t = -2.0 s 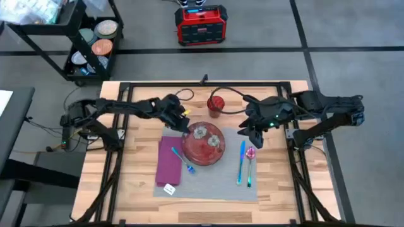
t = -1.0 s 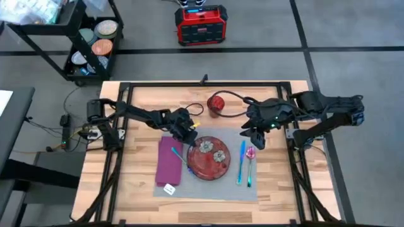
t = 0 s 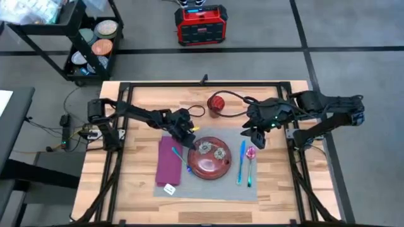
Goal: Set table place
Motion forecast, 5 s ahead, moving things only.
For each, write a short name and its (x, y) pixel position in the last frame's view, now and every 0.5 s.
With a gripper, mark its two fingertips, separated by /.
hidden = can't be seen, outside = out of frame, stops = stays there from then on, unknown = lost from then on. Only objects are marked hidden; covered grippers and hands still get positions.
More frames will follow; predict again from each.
iridescent blue fork: (182, 160) (182, 160) (182, 160) (182, 160) (182, 160) (182, 160) (182, 161) (182, 160) (180, 153) (178, 147) (176, 143)
left gripper: (194, 149)/(198, 144) (184, 145)/(193, 144) (173, 150)/(183, 151) (174, 158)/(184, 160) (177, 159)/(186, 161) (177, 160)/(186, 160) (180, 161)/(184, 160) (181, 161)/(183, 159) (179, 156)/(182, 154) (178, 150)/(180, 149) (177, 147)/(179, 145)

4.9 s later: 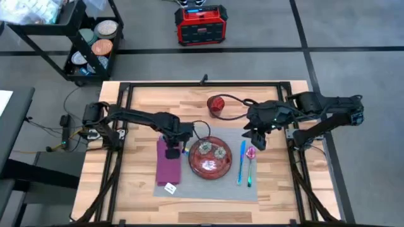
folded purple napkin: (169, 161) (169, 161) (169, 161) (169, 161) (169, 161) (168, 161) (167, 161) (167, 161) (167, 161) (174, 155) (176, 153)

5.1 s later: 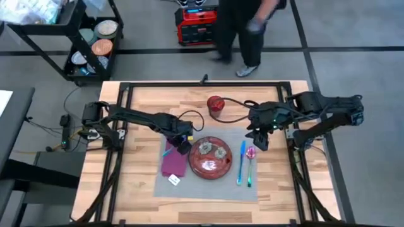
iridescent blue fork: (176, 144) (182, 145) (184, 145) (184, 145) (184, 144) (184, 144) (181, 149) (180, 152) stops
left gripper: (181, 143)/(178, 141) (185, 143)/(183, 142) (187, 143)/(184, 141) (187, 142)/(184, 141) (187, 142)/(184, 141) (187, 142)/(184, 141) (185, 147)/(182, 146) (183, 150)/(180, 148) (184, 150)/(180, 149) (186, 151)/(179, 149) (188, 142)/(181, 139)

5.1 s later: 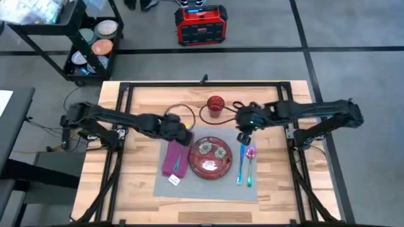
red cup: (215, 107) (215, 107) (215, 107) (215, 107) (215, 107) (216, 107) (221, 109) (230, 114) (236, 116) stops
left gripper: (188, 140)/(181, 136) (173, 143)/(170, 136) (172, 145)/(169, 137) (173, 145)/(170, 137) (173, 143)/(170, 136) (173, 144)/(170, 136) (173, 144)/(170, 136) (173, 144)/(170, 136) (173, 143)/(170, 136) (175, 143)/(172, 135) (156, 123)/(153, 118)
right gripper: (239, 134)/(237, 127) (242, 131)/(242, 124) (243, 148)/(242, 140) (240, 138)/(238, 131) (227, 114)/(224, 108) (222, 105)/(218, 99) (224, 110)/(219, 104) (234, 114)/(229, 109) (241, 114)/(235, 110) (243, 115)/(237, 110) (263, 119)/(263, 113)

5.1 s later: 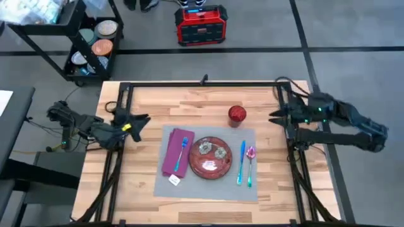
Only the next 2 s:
left gripper: (151, 119)/(148, 114) (152, 122)/(150, 119) (152, 125)/(150, 121) stops
right gripper: (268, 120)/(269, 114) (254, 132)/(253, 129) (254, 130)/(253, 126) stops

